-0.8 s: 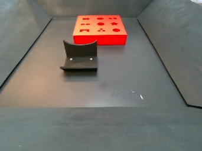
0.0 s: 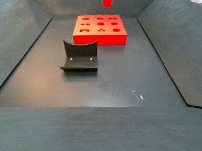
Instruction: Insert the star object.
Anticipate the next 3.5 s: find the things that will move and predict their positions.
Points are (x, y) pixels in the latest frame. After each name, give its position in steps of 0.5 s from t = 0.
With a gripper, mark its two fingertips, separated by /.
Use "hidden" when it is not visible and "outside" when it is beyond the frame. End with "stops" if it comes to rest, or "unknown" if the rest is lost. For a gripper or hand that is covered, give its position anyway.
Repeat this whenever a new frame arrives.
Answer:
red star peg: (107, 3) (112, 5) (115, 8) (115, 11) (115, 13) (115, 14) (114, 15) (111, 20)
robot gripper: outside outside outside (111, 5)/(120, 6) (111, 7)/(119, 8) (111, 9)/(119, 10) (110, 12)/(119, 12) (108, 17)/(116, 18)

